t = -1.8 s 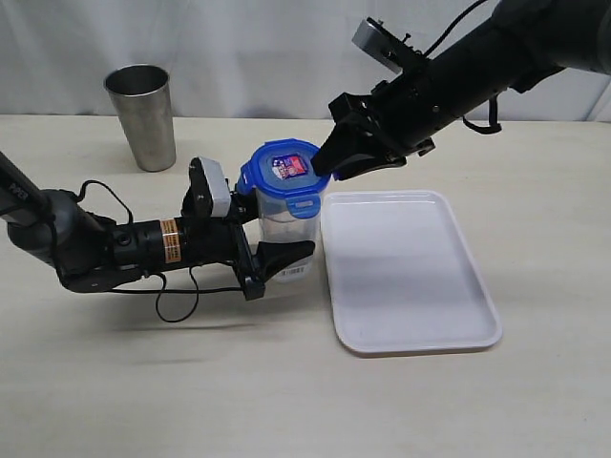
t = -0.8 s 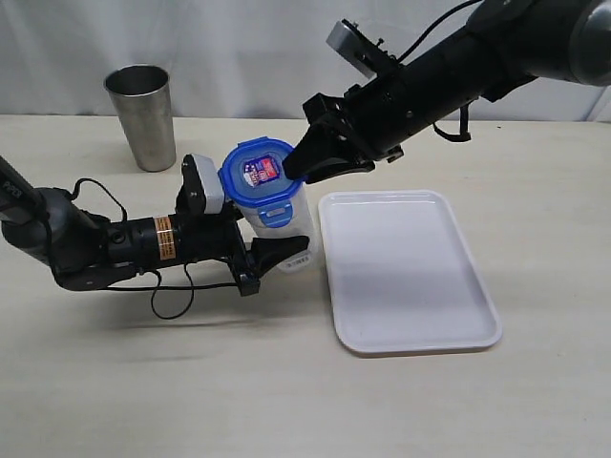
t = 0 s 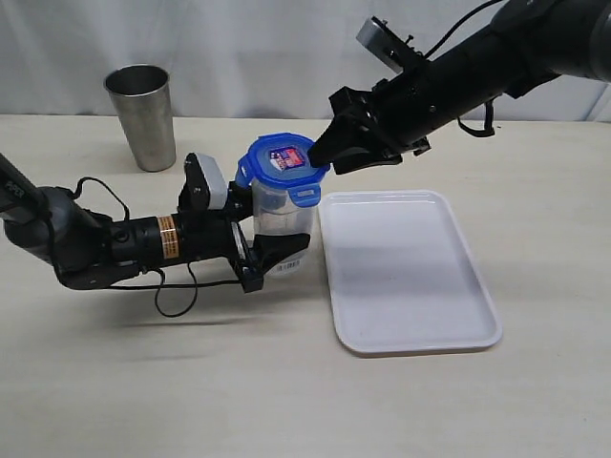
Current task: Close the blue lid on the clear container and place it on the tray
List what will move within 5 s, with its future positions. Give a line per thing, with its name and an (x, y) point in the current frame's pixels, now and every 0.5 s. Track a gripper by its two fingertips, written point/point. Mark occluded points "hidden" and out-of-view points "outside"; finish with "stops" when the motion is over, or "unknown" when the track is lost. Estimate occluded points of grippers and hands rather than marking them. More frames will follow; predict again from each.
clear plastic container: (283, 218) (284, 217) (284, 217) (282, 219) (278, 216) (274, 213) (268, 208) (268, 207) (273, 221) (276, 238) (275, 239)
blue snap lid: (284, 163) (289, 159) (287, 159) (283, 164) (277, 162) (271, 159) (263, 155) (263, 156) (272, 190) (281, 235) (280, 237)
robot's left gripper: (290, 203)/(311, 243) (290, 203)/(311, 243) (290, 203)/(311, 243) (290, 203)/(311, 243) (289, 203)/(311, 242) (286, 201)/(309, 238) (276, 195)/(301, 229) (274, 191)/(299, 225) (289, 201)/(306, 246) (299, 223)/(300, 282) (299, 224)/(300, 283)
robot's right gripper: (309, 167)/(334, 175) (322, 152)/(346, 153) (302, 172)/(315, 153) (303, 192)/(307, 162) (306, 202)/(307, 170) (301, 211)/(301, 173) (291, 202)/(291, 167) (288, 200)/(288, 165) (256, 196)/(269, 150) (276, 216)/(289, 180) (266, 223)/(276, 192)

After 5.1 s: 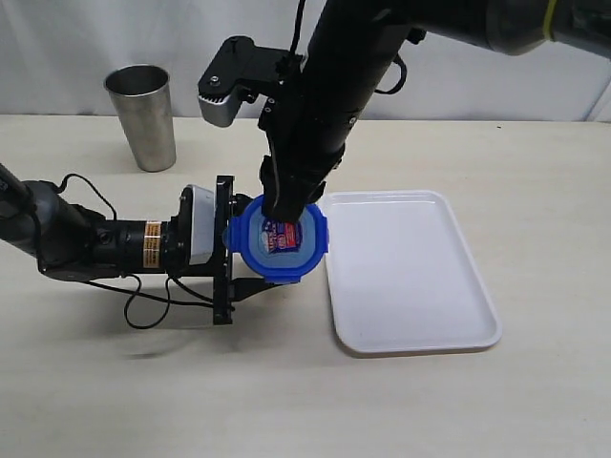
clear plastic container: (275, 239) (273, 241) (272, 237) (273, 224) (270, 213) (267, 206) (266, 201) (266, 197) (274, 197) (278, 205) (281, 210)
blue snap lid: (280, 238) (276, 240) (276, 232) (281, 203) (281, 176) (282, 157) (283, 151) (289, 148) (307, 156) (308, 162) (311, 166)
robot's left gripper: (299, 224)/(300, 283) (298, 224)/(300, 282) (298, 226)/(299, 285) (287, 209)/(300, 258) (283, 204)/(299, 250) (267, 192)/(288, 232) (264, 191)/(287, 229) (263, 190)/(286, 227) (261, 195)/(283, 233) (271, 198)/(290, 239) (279, 200)/(295, 244)
robot's right gripper: (268, 222)/(278, 191) (271, 231)/(281, 204) (267, 236)/(277, 215) (281, 161)/(294, 143) (239, 144)/(267, 127) (230, 172)/(264, 147) (240, 168)/(267, 145) (243, 175)/(263, 153) (276, 174)/(292, 153) (232, 138)/(253, 119) (366, 118)/(370, 116)

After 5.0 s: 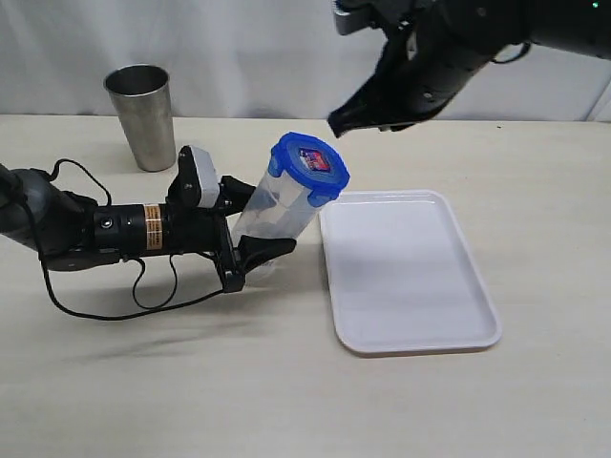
clear plastic container: (282, 210) (277, 213) (273, 213) (272, 209) (280, 195) (298, 172) (318, 165) (312, 152) (316, 153) (339, 177) (366, 197)
blue snap lid: (311, 166) (293, 161) (275, 165) (268, 154) (289, 146) (332, 139) (370, 185) (361, 190) (366, 193) (389, 198) (414, 192)
robot's left gripper: (280, 200)/(296, 244) (283, 197)/(299, 241) (284, 197)/(300, 242) (283, 198)/(300, 240) (278, 194)/(299, 225) (284, 162)/(305, 204) (314, 137)/(300, 186) (320, 127)/(290, 170) (324, 128)/(293, 171) (305, 113)/(268, 153) (345, 176)/(347, 228)
robot's right gripper: (375, 123)/(379, 121) (335, 161)/(338, 160) (320, 160)/(323, 160) (326, 110)/(329, 109) (488, 53)/(493, 52) (562, 87)/(566, 86) (553, 82)/(557, 82) stops

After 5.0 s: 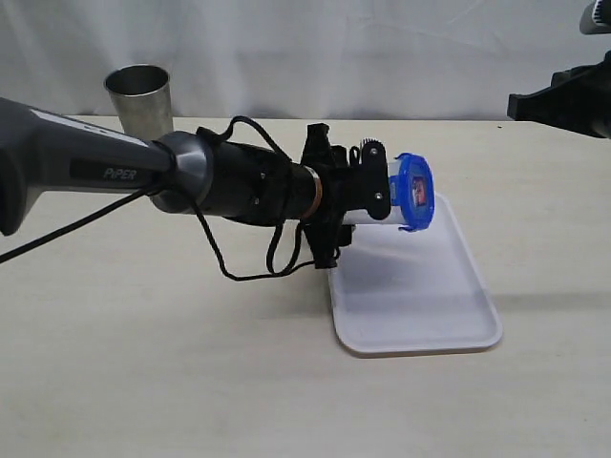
clear plastic container: (366, 197) (429, 175) (422, 235) (421, 240) (418, 243) (411, 239) stops
blue snap lid: (414, 192) (455, 129) (437, 182) (435, 186) (432, 189) (423, 186) stops
robot's left gripper: (345, 176)/(347, 228) (420, 164)/(442, 214) (431, 224)/(450, 269) (429, 233)/(448, 277) (421, 228)/(446, 278) (409, 228)/(432, 279) (393, 228)/(410, 280) (348, 222)/(354, 255) (326, 200)/(326, 200) (262, 105)/(262, 105) (123, 74)/(123, 74)
robot's right gripper: (552, 85)/(556, 85) (552, 85)/(556, 85) (551, 87)/(555, 87) (551, 87)/(555, 87) (550, 87)/(555, 87) (550, 87)/(555, 87) (550, 89)/(554, 88) (550, 89)/(554, 89) (549, 91)/(553, 91) (590, 39)/(595, 38) outside

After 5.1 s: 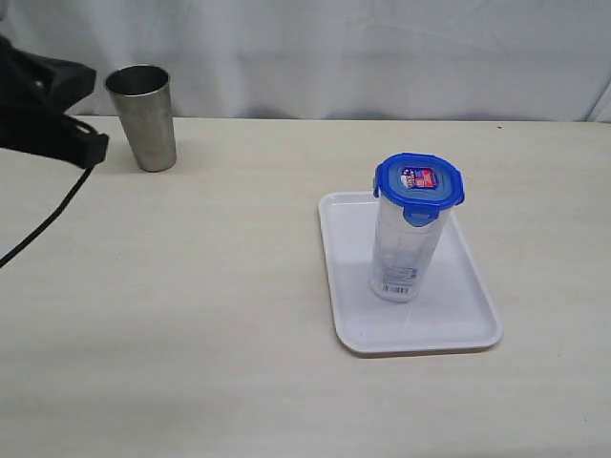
robot's left gripper: (91, 81)/(91, 81) outside outside outside outside outside outside outside outside outside outside

